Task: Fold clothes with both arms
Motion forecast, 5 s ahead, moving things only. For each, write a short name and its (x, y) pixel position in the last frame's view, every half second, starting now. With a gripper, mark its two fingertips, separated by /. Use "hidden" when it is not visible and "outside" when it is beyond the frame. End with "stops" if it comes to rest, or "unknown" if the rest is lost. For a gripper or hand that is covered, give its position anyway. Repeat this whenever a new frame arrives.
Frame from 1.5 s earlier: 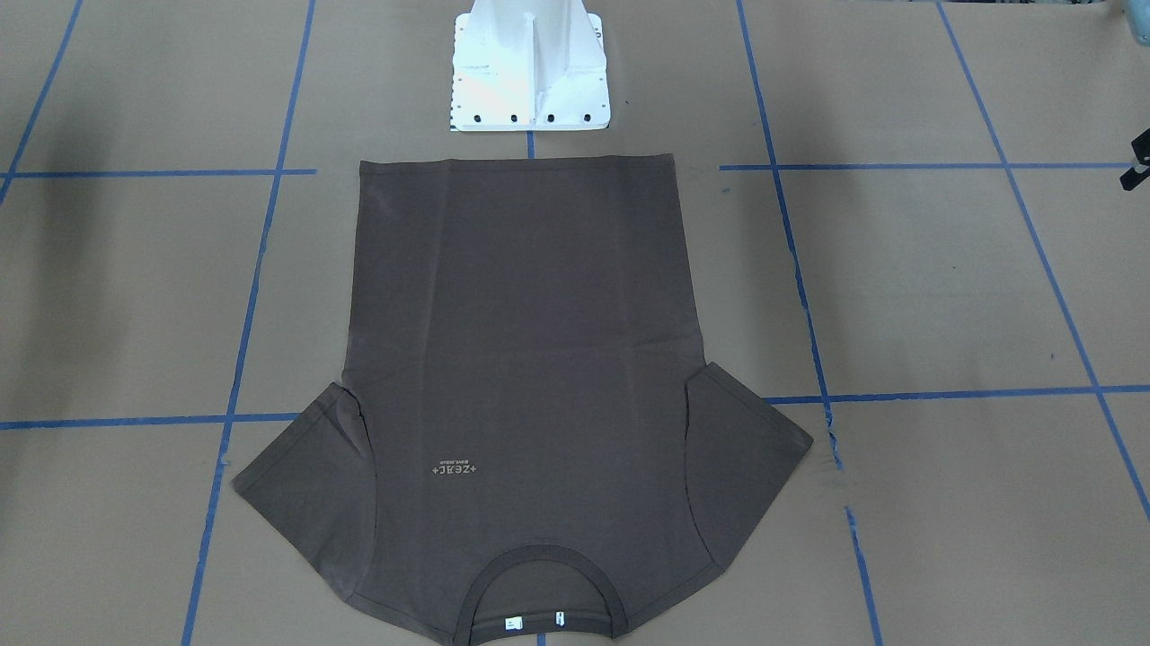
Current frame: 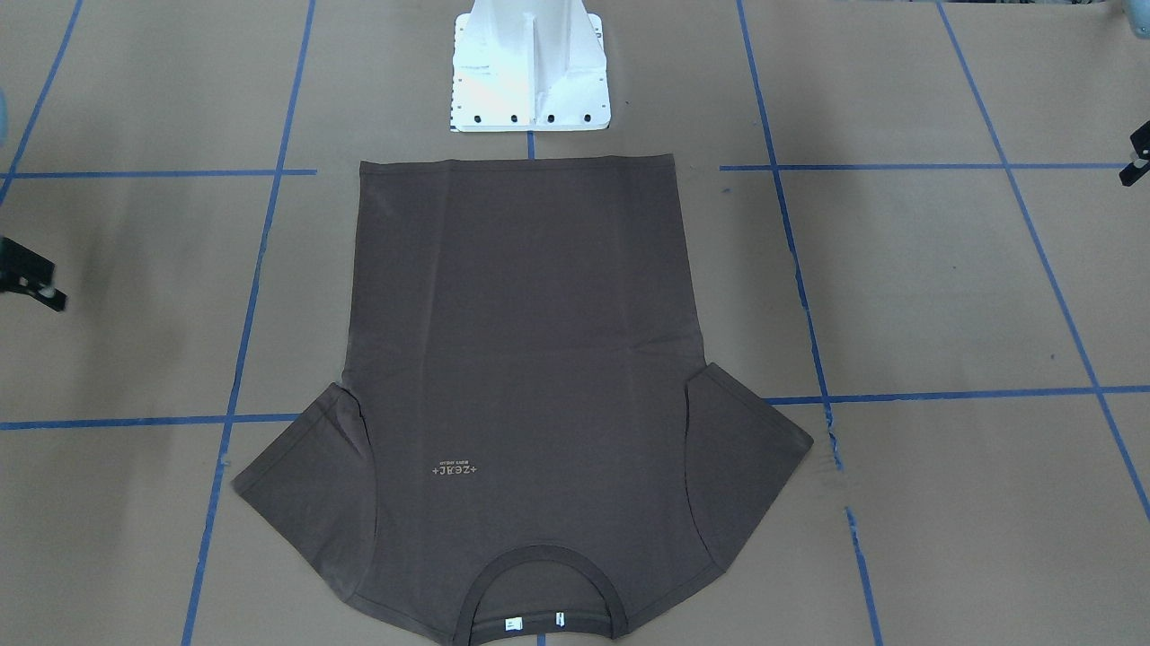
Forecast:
robot's left gripper: outside/(1123, 182) outside/(1124, 183) outside/(1124, 183) outside/(1124, 181) outside/(1124, 181) outside/(1124, 181) outside/(1124, 181) outside/(1123, 180) outside/(1123, 180) outside/(1115, 184) (1075, 251)/(1011, 228)
robot's right gripper: (68, 308)/outside (210, 414)/(137, 420) (255, 467)/(188, 467) (263, 471)/(214, 471) (265, 475)/(221, 475) (252, 478)/(236, 478) (274, 487)/(273, 487) (367, 472)/(366, 472) (400, 471)/(398, 471) (422, 467)/(394, 468) (384, 402)/(320, 410)

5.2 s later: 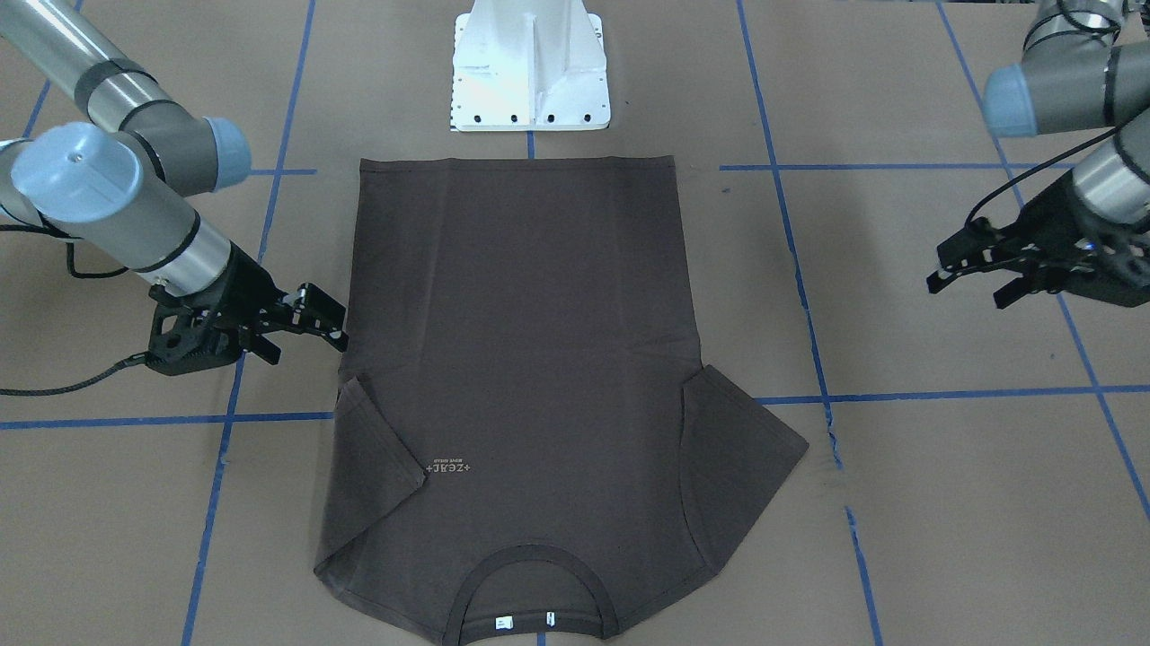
robot's left gripper: (1002, 298)/(940, 283) (876, 392)/(813, 390) (830, 432)/(774, 438) (822, 439)/(773, 445) (807, 444)/(786, 446) (779, 451)/(774, 452) (759, 454)/(757, 454) (669, 435)/(668, 435) (634, 432)/(632, 433) (647, 462)/(645, 462) (654, 471)/(646, 473)
robot's right gripper: (346, 351)/(284, 363) (254, 286)/(196, 299) (235, 276)/(178, 289) (235, 277)/(181, 285) (235, 277)/(183, 285) (235, 278)/(182, 285) (231, 281)/(178, 287) (232, 284)/(178, 292) stops

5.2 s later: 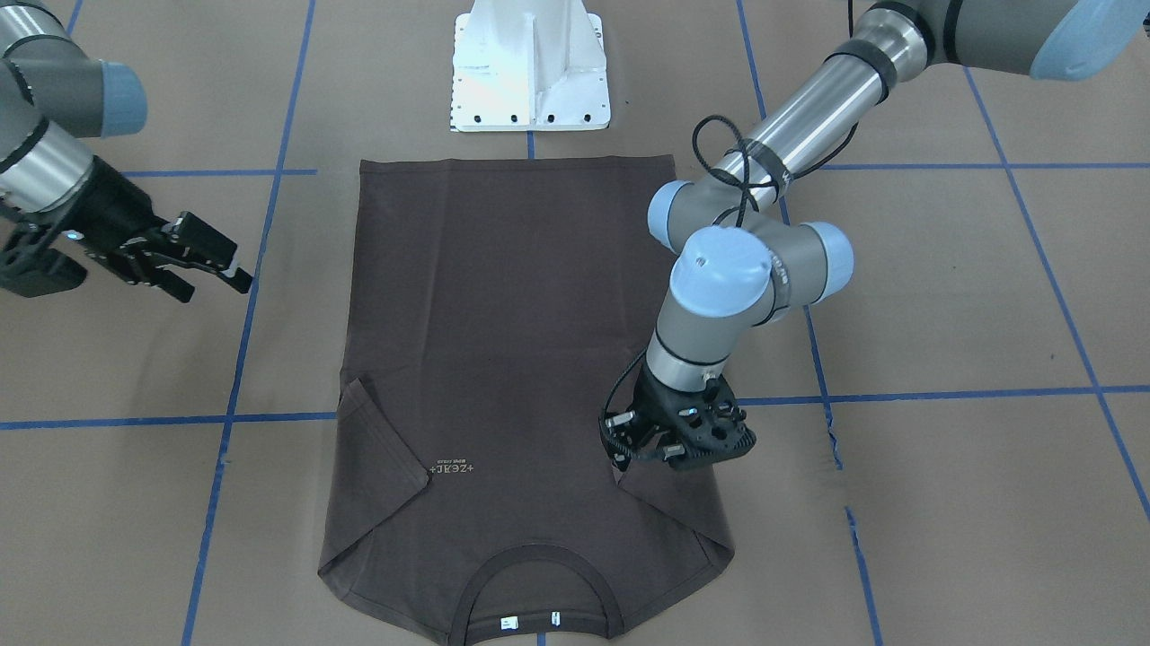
robot's left gripper: (660, 442)/(624, 449) (687, 333)/(640, 330) (708, 295)/(661, 289) (711, 294)/(664, 289) (712, 294)/(664, 290) (712, 296)/(664, 292) (702, 283)/(655, 281) (675, 192)/(637, 197) (677, 155)/(643, 164) stops
robot's right gripper: (269, 282)/(216, 290) (374, 229)/(325, 227) (403, 188)/(362, 175) (393, 174)/(359, 159) (382, 169)/(360, 159) (371, 167)/(368, 165) (371, 161)/(370, 160) stops

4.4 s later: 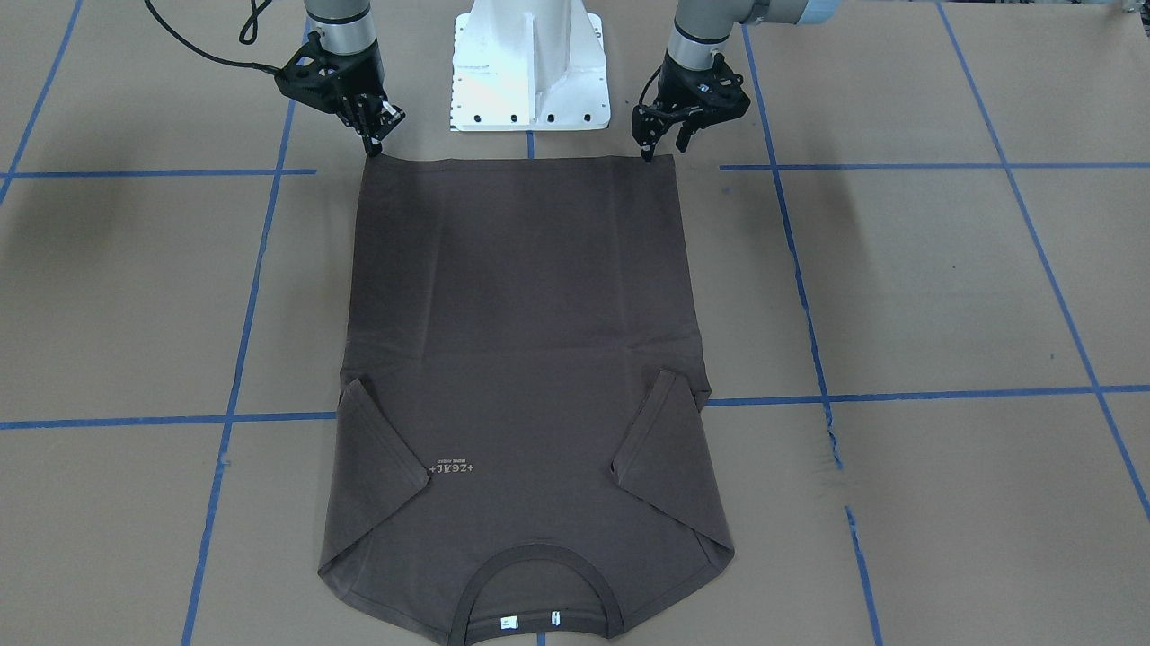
dark brown T-shirt: (523, 400) (523, 400) (523, 400) (524, 393) (527, 365) (528, 356) (531, 396) (534, 433) (534, 439) stops
robot's left gripper: (678, 153)/(646, 162) (680, 156)/(649, 165) (676, 161)/(656, 167) (662, 157)/(661, 157) (658, 99)/(658, 99) (654, 129)/(654, 129) (687, 264)/(687, 265) (739, 390)/(738, 390) (748, 436)/(748, 436) (744, 457)/(742, 458) (746, 458)/(723, 464)
robot's right gripper: (376, 155)/(375, 154) (376, 155)/(375, 154) (375, 155)/(374, 155) (375, 152)/(374, 152) (374, 111)/(373, 110) (386, 151)/(385, 151) (364, 278)/(362, 278) (338, 415)/(337, 415) (328, 496)/(327, 496) (336, 513)/(333, 511) (353, 492)/(328, 482)

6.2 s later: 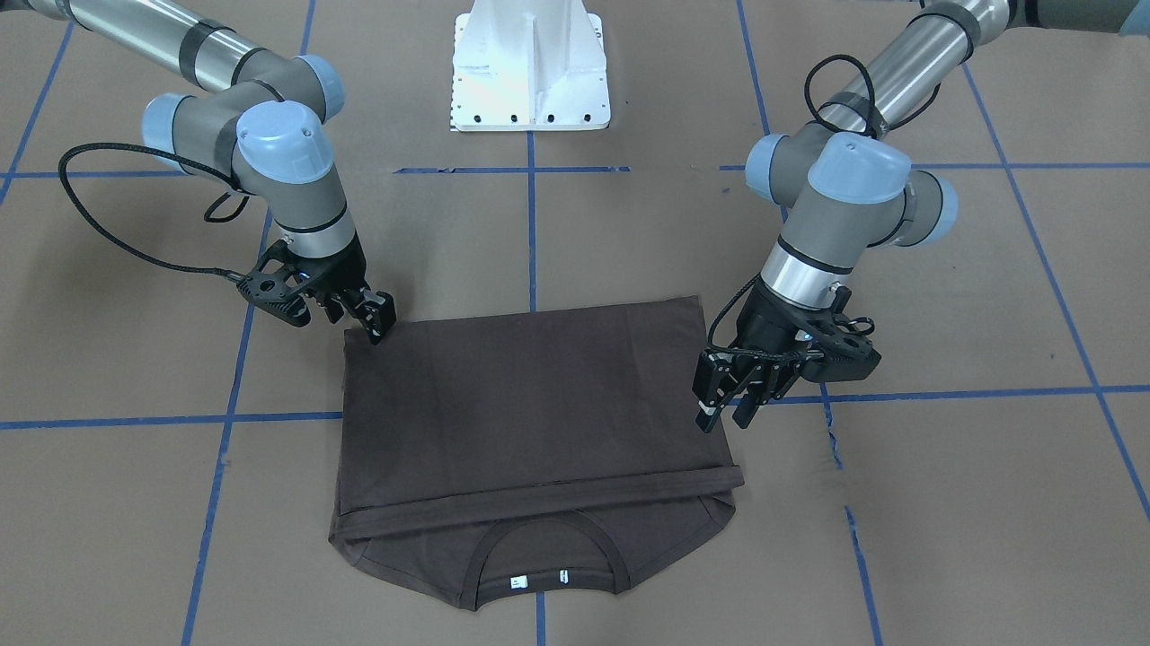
dark brown T-shirt: (535, 447) (535, 447) (533, 442) (497, 373) (462, 288) (438, 223) (438, 224) (438, 225) (438, 226) (438, 226) (468, 263)
robot's left gripper: (738, 425)/(704, 428) (738, 425)/(704, 428) (738, 425)/(704, 428) (732, 421)/(698, 424) (710, 403)/(676, 404) (692, 372)/(656, 372) (654, 254)/(621, 257) (643, 218)/(613, 228) (639, 216)/(610, 226) (631, 215)/(608, 223) (631, 225)/(631, 225)
robot's right gripper: (377, 340)/(339, 321) (371, 353)/(334, 333) (362, 344)/(356, 340) (378, 251)/(377, 251) (379, 99)/(378, 98) (386, 63)/(362, 58) (378, 145)/(327, 132) (367, 223)/(317, 206) (367, 229)/(317, 210) stops

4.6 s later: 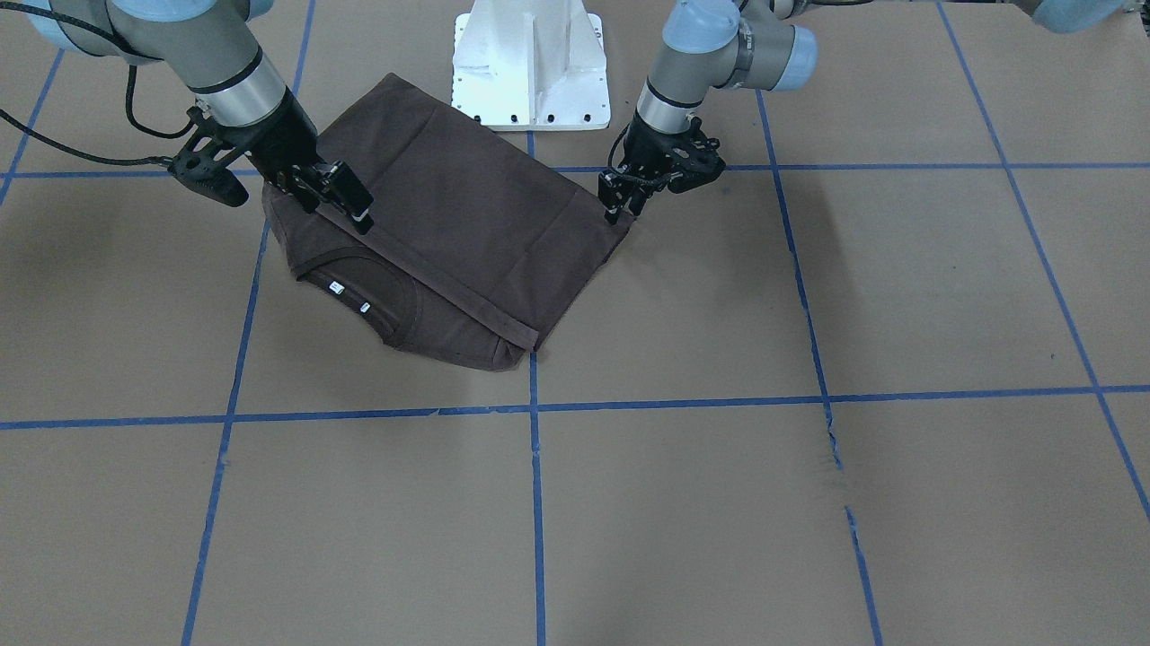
dark brown T-shirt: (438, 226) (472, 268) (506, 310) (534, 347) (546, 366) stops
robot's left gripper: (630, 216)/(609, 223) (636, 228)/(635, 228) (674, 329)/(673, 329) (671, 481)/(671, 481) (674, 445)/(642, 455) (696, 372)/(663, 377) (700, 370)/(667, 376) stops
robot's right gripper: (368, 230)/(319, 211) (370, 237)/(320, 218) (375, 238)/(325, 220) (405, 236)/(354, 220) (461, 236)/(407, 224) (497, 213)/(439, 208) (507, 212)/(450, 211) (488, 214)/(432, 212) (411, 204)/(352, 205) (439, 203)/(380, 203) (474, 229)/(436, 216)

